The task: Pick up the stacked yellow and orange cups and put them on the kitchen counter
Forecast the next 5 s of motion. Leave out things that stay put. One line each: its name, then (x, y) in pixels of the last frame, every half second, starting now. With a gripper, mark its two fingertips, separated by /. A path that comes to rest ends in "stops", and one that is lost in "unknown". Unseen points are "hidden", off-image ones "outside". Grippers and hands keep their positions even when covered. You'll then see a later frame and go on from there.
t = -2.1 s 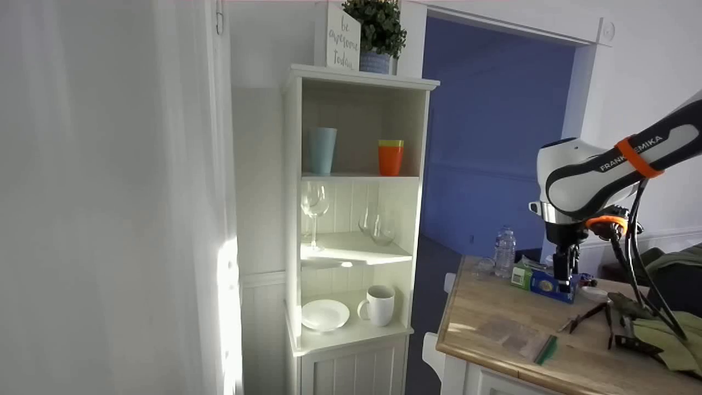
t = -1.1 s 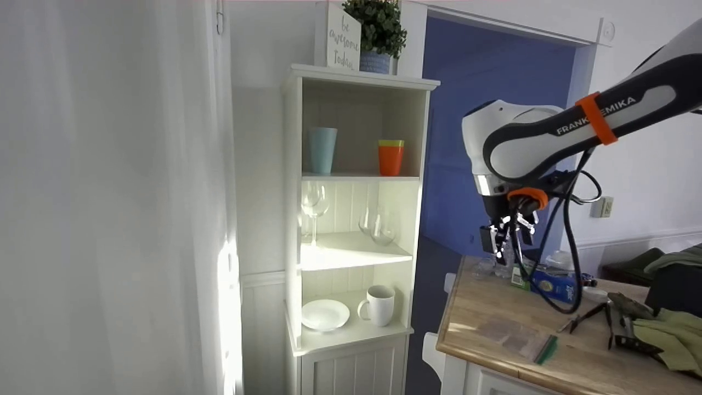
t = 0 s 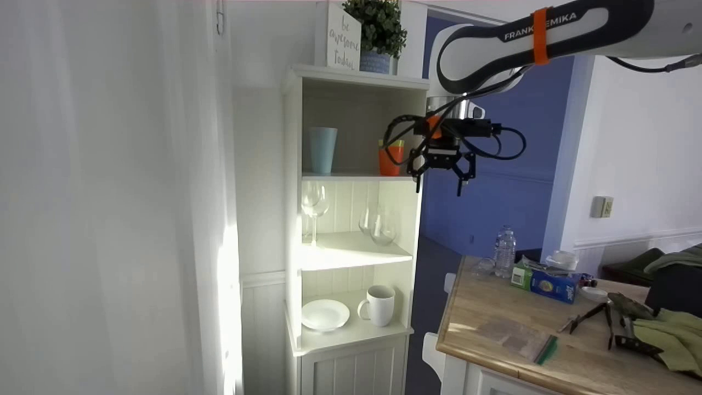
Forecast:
stacked yellow and orange cups: (391, 157) (391, 157) (391, 157) (391, 157) (391, 157) (391, 157) (391, 157) (391, 155) (392, 152) (395, 147) (414, 136)
gripper: (457, 195)/(420, 191) (456, 194)/(419, 191) (445, 196)/(410, 190) (420, 182)/(391, 169) (410, 163)/(386, 146) (405, 156)/(384, 136) (408, 154)/(389, 134) (411, 160)/(395, 145) (406, 162)/(400, 157) (402, 154)/(401, 152) (428, 141)/(426, 140)

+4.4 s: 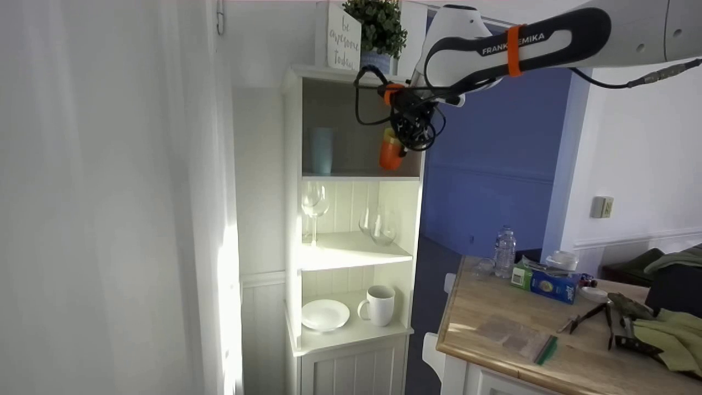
stacked yellow and orange cups: (393, 149) (405, 139) (453, 127) (503, 154) (522, 212) (535, 255) (540, 268) (542, 272) (546, 282) (549, 295) (551, 303)
gripper: (402, 155)/(401, 154) (418, 144)/(416, 143) (469, 127)/(466, 126) (520, 158)/(518, 157) (545, 222)/(542, 221) (548, 264)/(546, 263) (551, 273)/(549, 271) (551, 275)/(549, 273) (558, 289)/(556, 288) (562, 302)/(560, 300) (564, 309)/(562, 308)

